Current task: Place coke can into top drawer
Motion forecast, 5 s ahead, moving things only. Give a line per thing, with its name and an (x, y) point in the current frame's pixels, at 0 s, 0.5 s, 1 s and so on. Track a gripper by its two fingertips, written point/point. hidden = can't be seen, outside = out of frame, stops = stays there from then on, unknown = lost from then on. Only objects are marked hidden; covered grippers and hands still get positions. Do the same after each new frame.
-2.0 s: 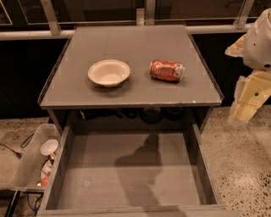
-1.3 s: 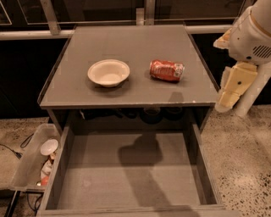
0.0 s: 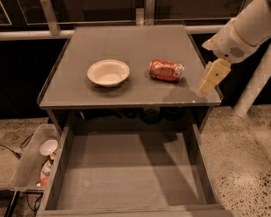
red coke can: (167, 71) (167, 71) (167, 71) (167, 71) (167, 71) (167, 70) (166, 69) (161, 65) (163, 62) (169, 60) (180, 61)
robot gripper with yellow fingers: (200, 93)/(203, 45) (188, 89)/(193, 43) (177, 84)/(183, 41) (171, 84)/(177, 44) (167, 83)/(172, 49) (164, 81)/(168, 54) (163, 76)/(165, 59) (158, 72)/(160, 56) (160, 69)/(161, 53) (166, 68)/(167, 50) (176, 70)/(177, 49)

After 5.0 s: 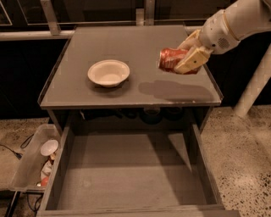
red coke can: (180, 61) (189, 71) (197, 86) (193, 92) (183, 110) (172, 126) (163, 136) (160, 141) (150, 154) (147, 162) (146, 164)
robot gripper with yellow fingers: (176, 70)/(177, 49) (185, 81)/(188, 57) (192, 97)/(196, 71) (188, 102)/(192, 76) (179, 119)/(183, 95) (169, 135)/(174, 112) (160, 145)/(165, 124) (156, 149)/(161, 128) (147, 161)/(152, 142) (144, 170)/(149, 151) (143, 172)/(147, 154)

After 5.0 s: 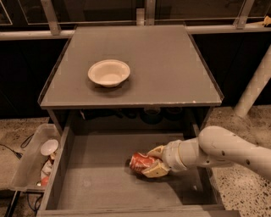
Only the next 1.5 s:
robot gripper with yellow fingers: (143, 172)/(147, 154) (143, 172)/(148, 154) (145, 179)/(152, 146) (147, 188)/(156, 139)

